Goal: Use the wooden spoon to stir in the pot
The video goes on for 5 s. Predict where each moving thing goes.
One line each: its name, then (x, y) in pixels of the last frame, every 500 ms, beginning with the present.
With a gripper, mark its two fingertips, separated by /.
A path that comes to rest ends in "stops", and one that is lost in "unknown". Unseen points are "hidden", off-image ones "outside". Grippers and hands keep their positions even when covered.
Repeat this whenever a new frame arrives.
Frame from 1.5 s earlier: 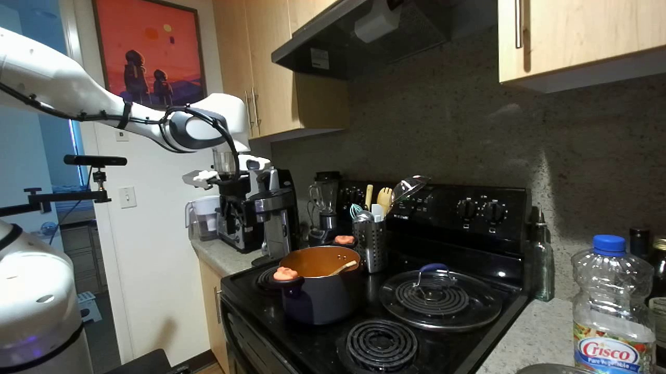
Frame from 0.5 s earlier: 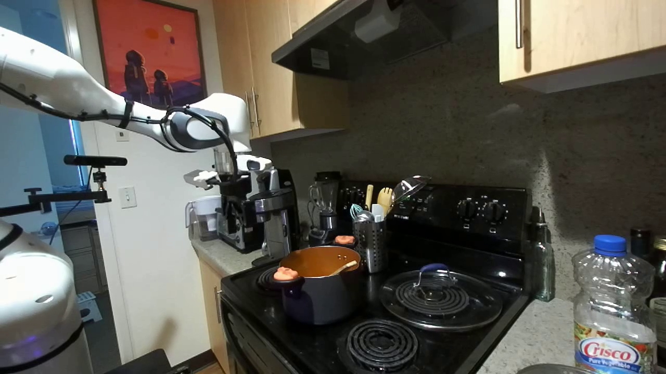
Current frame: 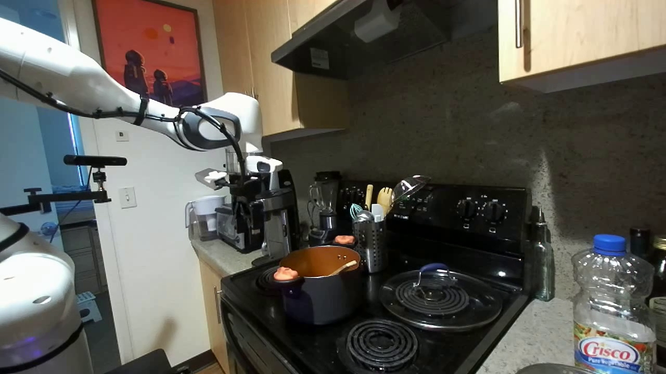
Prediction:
gripper: (256, 242)/(242, 232) (264, 247)/(253, 235) (280, 252)/(271, 238) (305, 258)/(301, 240) (310, 260)/(307, 241) (334, 257)/(334, 239) (343, 266)/(344, 249) (344, 268)/(345, 253) (346, 267)/(346, 262) (346, 269)/(345, 258) (348, 267)/(345, 250)

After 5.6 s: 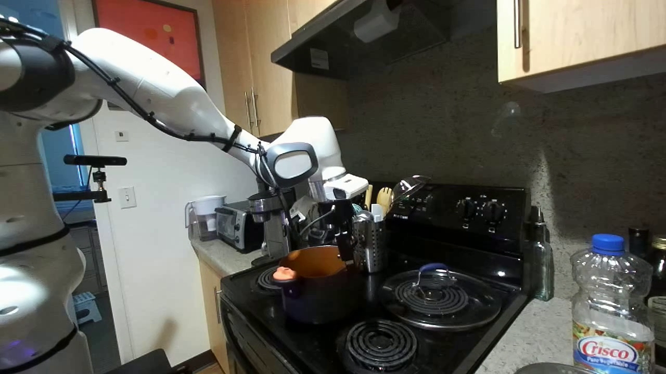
wooden spoon: (327, 277) (327, 277) (325, 273) (323, 265) (321, 256) (320, 248) (319, 239) (327, 234) (339, 234) (353, 238) (350, 247)
gripper: (354, 271)/(351, 254) (351, 277)/(349, 265) (353, 262)/(352, 258) (352, 241)/(351, 238) (351, 230)/(350, 228) (351, 207)/(350, 204) (347, 198)/(346, 196) (348, 199)/(347, 197) (364, 193)/(362, 191) (379, 202)/(378, 200) (379, 213)/(378, 210)

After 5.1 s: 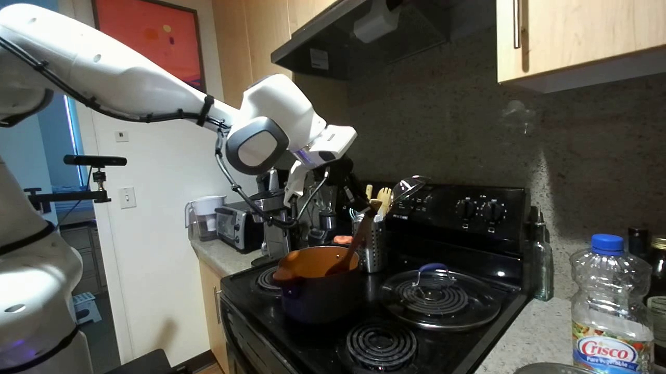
wooden spoon: (349, 249) (319, 249) (304, 240) (299, 234) (308, 230) (322, 232) (338, 236) (353, 240) (354, 244) (344, 244) (328, 243)
gripper: (374, 214)/(373, 211) (342, 212)/(341, 210) (318, 202)/(317, 200) (310, 193)/(308, 191) (319, 190)/(317, 188) (334, 195)/(333, 194) (353, 200)/(351, 198) (370, 206)/(368, 204) (373, 211)/(372, 209) (355, 208)/(354, 205) (333, 206)/(332, 204)

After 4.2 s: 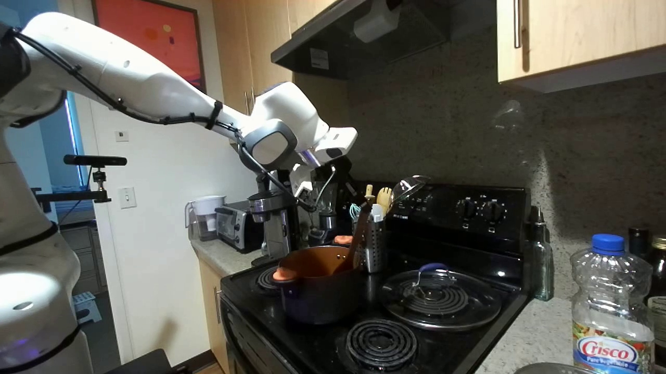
wooden spoon: (353, 245) (338, 244) (322, 242) (309, 240) (302, 237) (307, 236) (315, 235) (339, 235) (351, 239) (342, 245) (323, 250)
gripper: (369, 210)/(367, 208) (345, 207)/(344, 205) (329, 205)/(327, 203) (321, 199)/(319, 197) (314, 195)/(312, 193) (314, 192)/(312, 191) (324, 191)/(322, 189) (347, 196)/(345, 194) (363, 200)/(360, 198) (352, 207)/(350, 206) (329, 212)/(327, 211)

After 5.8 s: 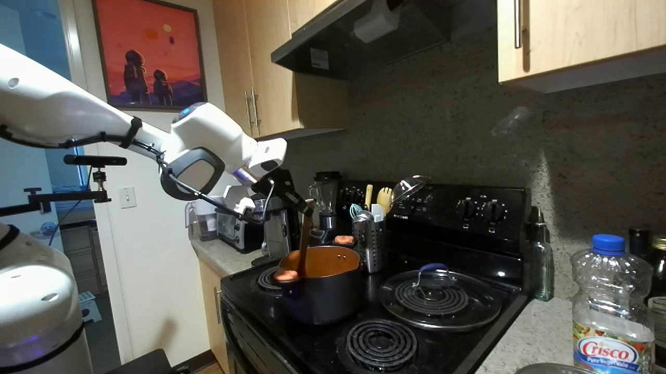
wooden spoon: (303, 250) (304, 245) (307, 239) (327, 236) (347, 236) (333, 243) (320, 250) (311, 253) (312, 248) (315, 244) (335, 242)
gripper: (311, 213)/(309, 212) (307, 210)/(305, 208) (313, 202)/(311, 201) (335, 197)/(333, 196) (357, 198)/(355, 197) (356, 211)/(354, 209) (337, 219)/(335, 218) (313, 211)/(311, 210) (306, 204)/(304, 202) (319, 208)/(317, 207) (339, 201)/(337, 200)

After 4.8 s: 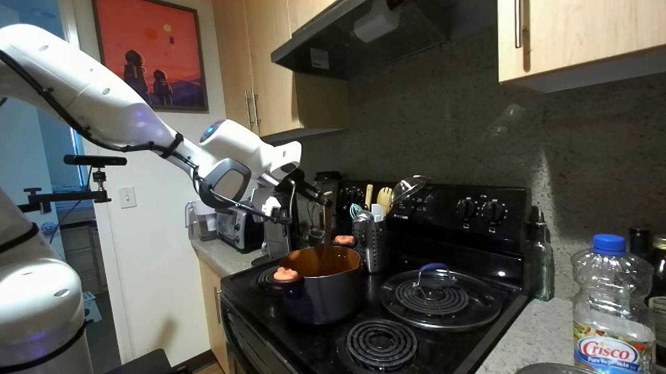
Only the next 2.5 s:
wooden spoon: (327, 241) (346, 243) (349, 238) (331, 241) (321, 283) (321, 283)
gripper: (330, 204)/(328, 203) (354, 206)/(352, 204) (353, 200)/(351, 198) (336, 197)/(332, 194) (333, 206)/(322, 195) (333, 206)/(321, 195)

